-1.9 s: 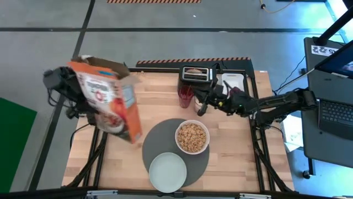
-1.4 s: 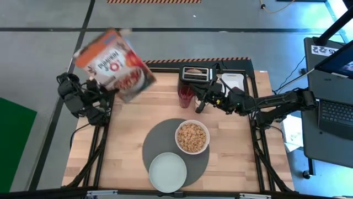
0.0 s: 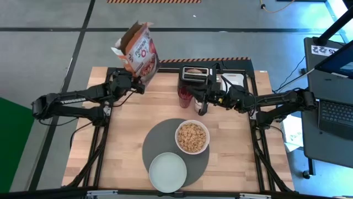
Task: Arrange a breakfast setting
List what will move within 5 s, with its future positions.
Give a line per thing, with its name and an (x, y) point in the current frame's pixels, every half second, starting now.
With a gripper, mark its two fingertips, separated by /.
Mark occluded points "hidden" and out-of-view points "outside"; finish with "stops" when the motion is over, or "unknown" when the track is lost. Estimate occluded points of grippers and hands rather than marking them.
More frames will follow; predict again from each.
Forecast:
orange cereal box: (138, 55) (142, 64) (146, 73) (145, 75) (144, 75) (146, 75) stops
robot's left gripper: (136, 75)/(140, 77) (141, 90)/(144, 92) (141, 94)/(144, 97) (138, 96)/(144, 100) (133, 108)/(140, 114) stops
robot's right gripper: (187, 88)/(187, 88) (185, 94)/(185, 93) (185, 93)/(185, 92) (185, 95)/(185, 95) (185, 95)/(185, 95) (186, 94)/(186, 94) (200, 89)/(200, 88) (206, 85)/(206, 85) (196, 69)/(198, 65) (193, 71)/(194, 67) (192, 71)/(193, 67)

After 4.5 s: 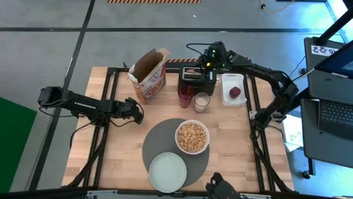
bagel half: (194, 73) (194, 73) (194, 73) (190, 76) (180, 84) (172, 101) (163, 135) (164, 166) (167, 181) (174, 179) (176, 177)
robot's right gripper: (193, 71)/(194, 67) (192, 71)/(193, 67) (193, 72)/(194, 68) (195, 68)/(195, 67) (188, 64)/(188, 64) (177, 102)/(177, 102) (173, 131)/(173, 131) (169, 167)/(169, 166) (175, 182)/(175, 182) (179, 177)/(179, 177) (183, 177)/(185, 175)

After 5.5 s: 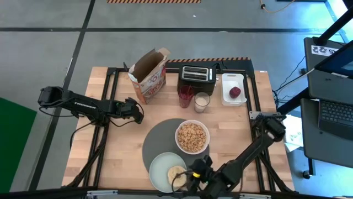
dark red fruit: (235, 92) (235, 92) (235, 92) (235, 92) (235, 92) (233, 94) (233, 94) (234, 94) (235, 85) (194, 95) (164, 148)
robot's right gripper: (184, 173)/(188, 167) (181, 140)/(184, 132) (189, 106)/(191, 98) (214, 83)/(217, 77) (232, 83)/(238, 79) (230, 94)/(237, 85) (231, 96)/(237, 88) (233, 96)/(237, 90) (233, 87)/(237, 81) (198, 99)/(198, 89) (169, 152)/(164, 142)

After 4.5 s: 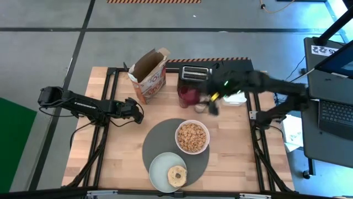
dark red fruit: (191, 96) (162, 152) (161, 161) (163, 164) hidden hidden hidden hidden (163, 165) stops
robot's left gripper: (134, 110)/(142, 115) (134, 110)/(142, 115) (134, 110)/(142, 115) (134, 110)/(142, 115) (134, 110)/(142, 115) (134, 110)/(142, 115) (134, 110)/(142, 115) (134, 110)/(142, 115) (134, 110)/(142, 115) (143, 122)/(150, 123) (130, 70)/(128, 79)
robot's right gripper: (195, 102)/(195, 93) (168, 154)/(163, 144) (167, 165)/(161, 157) (167, 166)/(162, 158) (169, 166)/(163, 159) (170, 168)/(163, 159) (169, 167)/(161, 157) (167, 158)/(161, 145) (161, 123)/(164, 107) (190, 94)/(193, 78) (194, 91)/(196, 76)

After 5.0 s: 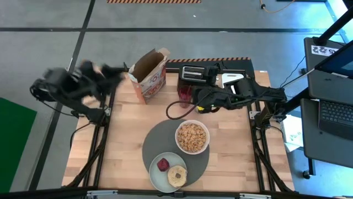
orange cereal box: (148, 76) (148, 76) (148, 76) (148, 76) (148, 76) (148, 76) (148, 76) (149, 77) (145, 86) (134, 105) (119, 126)
robot's left gripper: (130, 70)/(128, 79) (131, 42)/(141, 51) (128, 36)/(141, 43) (147, 43)/(156, 52) (139, 43)/(150, 51) (143, 50)/(152, 59) (140, 50)/(149, 57) (143, 66)/(147, 68) (147, 74)/(147, 74) (121, 100)/(121, 100) (115, 121)/(115, 121)
robot's right gripper: (194, 91)/(196, 76) (194, 90)/(196, 76) (201, 97)/(204, 81) (204, 92)/(208, 77) (205, 90)/(209, 75) (205, 90)/(210, 74) (205, 90)/(210, 75) (205, 90)/(210, 75) (204, 92)/(209, 76) (204, 91)/(208, 76) (196, 95)/(200, 82)

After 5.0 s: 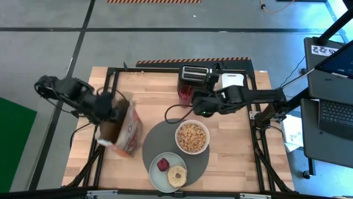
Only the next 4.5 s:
orange cereal box: (119, 126) (116, 142) (120, 154) (119, 154) (119, 154) (120, 154) (123, 153) stops
robot's left gripper: (115, 121)/(115, 121) (113, 145)/(113, 145) (115, 152)/(115, 152) (113, 152)/(115, 153) (107, 151)/(114, 152) (105, 143)/(113, 145) (113, 130)/(120, 131) (127, 98)/(132, 102) (138, 75)/(140, 80) (151, 87)/(153, 90)
robot's right gripper: (196, 95)/(200, 82) (192, 95)/(195, 81) (191, 95)/(194, 82) (189, 96)/(193, 82) (189, 96)/(193, 82) (186, 97)/(190, 83) (184, 102)/(186, 87) (169, 103)/(168, 88) (173, 86)/(175, 71) (177, 93)/(180, 81)

